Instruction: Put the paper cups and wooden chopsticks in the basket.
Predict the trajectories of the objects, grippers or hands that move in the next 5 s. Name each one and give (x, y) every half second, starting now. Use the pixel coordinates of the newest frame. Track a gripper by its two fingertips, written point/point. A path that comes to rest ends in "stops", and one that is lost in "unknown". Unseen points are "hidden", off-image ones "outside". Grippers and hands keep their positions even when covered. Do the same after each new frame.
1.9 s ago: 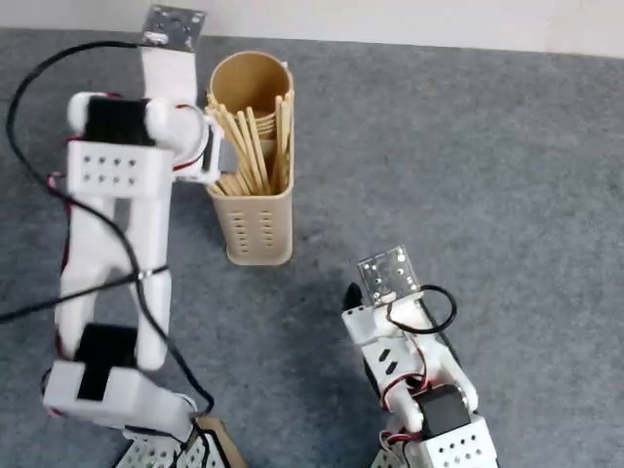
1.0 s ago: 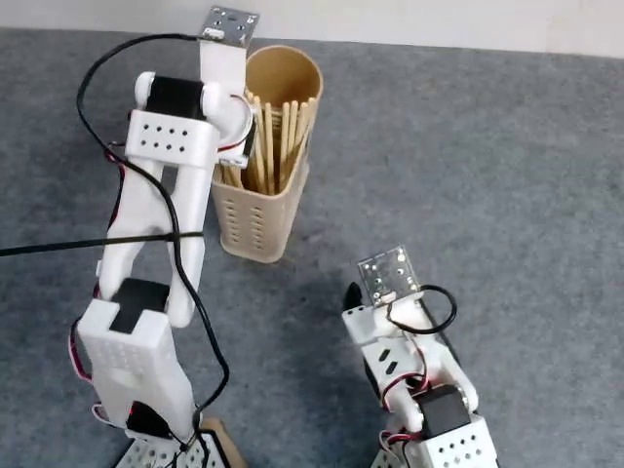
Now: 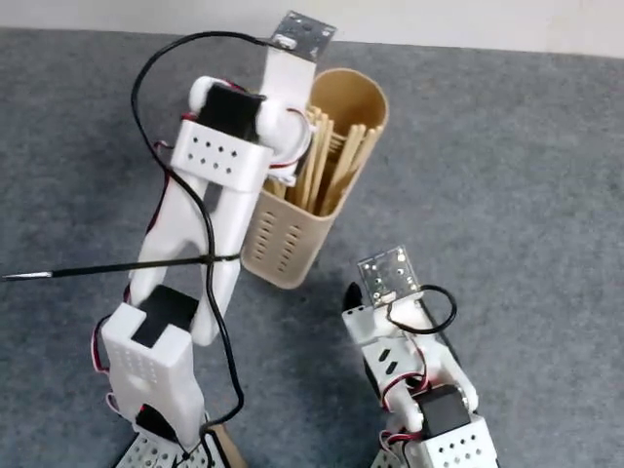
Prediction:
beige plastic basket: (303, 199) (303, 203) (303, 208) stops
brown paper cup: hidden hidden hidden (243, 118) (243, 118) (243, 118) (223, 123) (223, 122) (236, 116) (248, 111) (254, 117)
stack of brown paper cups: (337, 124) (332, 130) (328, 136) (323, 142) stops
bundle of wooden chopsticks: (310, 179) (304, 184) (298, 188) (292, 193) stops
left gripper: (288, 161)/(275, 157) (257, 147)/(237, 144) (226, 133)/(199, 132) (195, 119)/(161, 119) (200, 115)/(181, 117) (223, 120)/(203, 121) (182, 132)/(162, 136) (185, 133)/(164, 137) (218, 127)/(193, 127) (250, 120)/(222, 117) (255, 122)/(226, 117)

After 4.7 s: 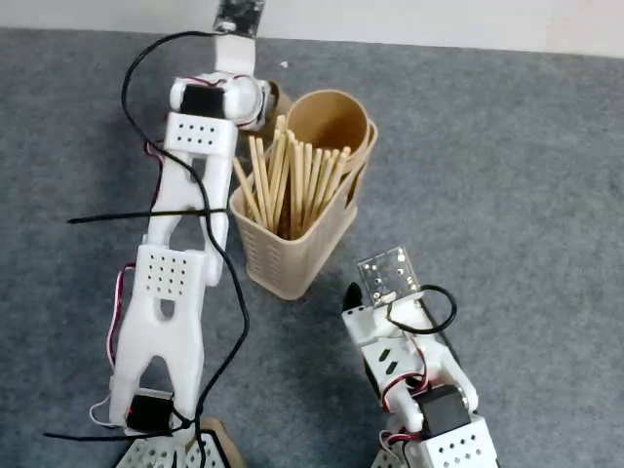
brown paper cup: (253, 109) (254, 121) (254, 134) (254, 143) (254, 140) (255, 141) (257, 145) (249, 125) (205, 98) (280, 75) (314, 105)
left gripper: (263, 117)/(234, 113) (249, 125)/(220, 119) (235, 133)/(206, 125) (229, 140)/(199, 129) (255, 143)/(221, 128) (254, 147)/(226, 133) (237, 150)/(218, 142) (224, 136)/(215, 131) (185, 104)/(175, 100) (247, 99)/(235, 92) (277, 122)/(265, 112)

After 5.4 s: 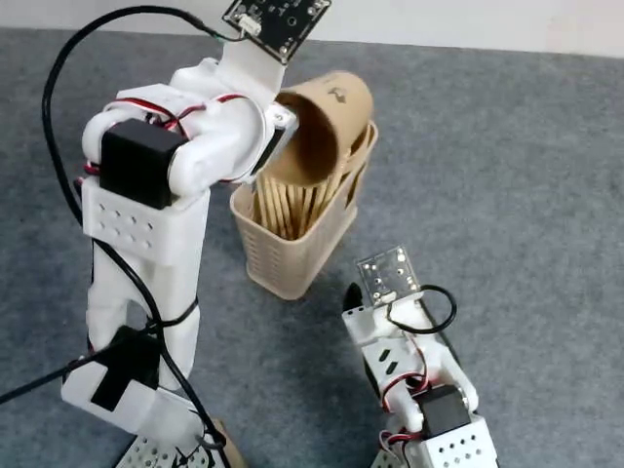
brown paper cup: (316, 128) (328, 122) (327, 121) (333, 124) (335, 126) (335, 127) (333, 126) stops
left gripper: (290, 136)/(255, 112) (284, 118)/(256, 100) (303, 142)/(273, 125) (314, 140)/(286, 122) (318, 138)/(291, 120) (317, 135)/(291, 118) (302, 127)/(276, 112) (282, 117)/(256, 104) (280, 115)/(255, 102) (284, 119)/(258, 105) (253, 127)/(226, 116)

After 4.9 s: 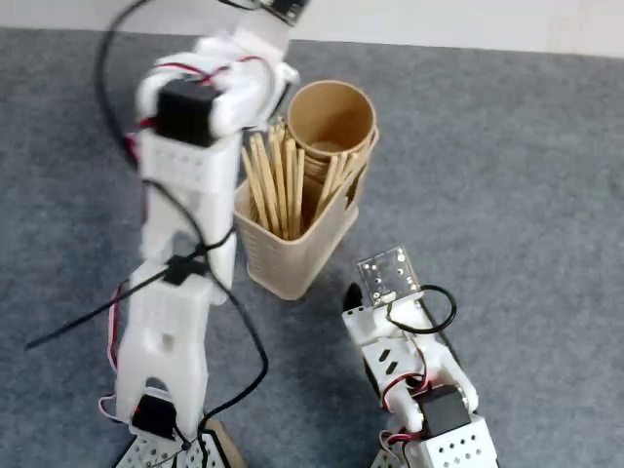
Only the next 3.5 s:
left gripper: (280, 113)/(254, 99) (147, 184)/(113, 183) (56, 248)/(20, 256) (123, 281)/(106, 282) (160, 314)/(147, 312) (167, 336)/(155, 334) stops
right gripper: (367, 279)/(354, 284) (405, 282)/(391, 285) (432, 287)/(419, 289) (422, 297)/(410, 299) (420, 317)/(408, 319) (419, 338)/(408, 340) stops

